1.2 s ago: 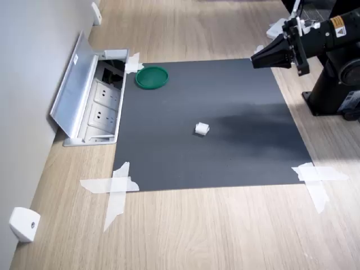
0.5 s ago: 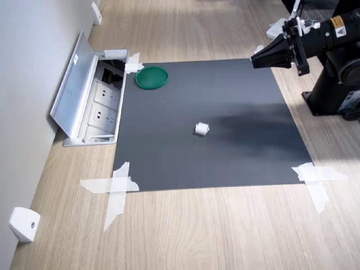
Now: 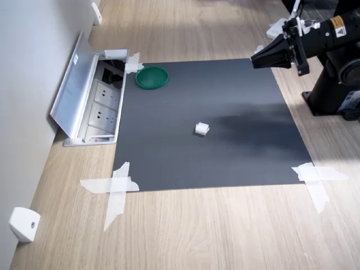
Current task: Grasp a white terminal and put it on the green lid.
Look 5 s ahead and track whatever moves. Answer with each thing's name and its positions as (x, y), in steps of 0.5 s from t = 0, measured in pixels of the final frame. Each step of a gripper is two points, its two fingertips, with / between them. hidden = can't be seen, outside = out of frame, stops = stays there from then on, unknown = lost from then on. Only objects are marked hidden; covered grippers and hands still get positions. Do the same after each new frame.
gripper: (254, 64)/(254, 64) (252, 63)/(252, 63) (237, 65)/(237, 65) (211, 79)/(207, 68) (222, 110)/(209, 93) (212, 129)/(201, 110) (208, 135)/(198, 116) (208, 133)/(198, 117) (206, 134)/(197, 120) (205, 132)/(198, 122) (196, 93)/(192, 84)

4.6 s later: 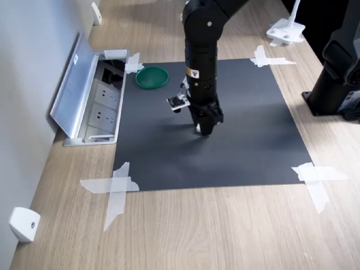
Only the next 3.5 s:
white terminal block: (202, 128) hidden hidden (156, 72) stops
gripper: (207, 132)/(201, 121) (190, 80)/(187, 71) (159, 71)/(159, 63) (154, 77)/(154, 69) (154, 68)/(154, 58) (173, 35)/(173, 35) (225, 36)/(225, 36) (257, 58)/(257, 58)

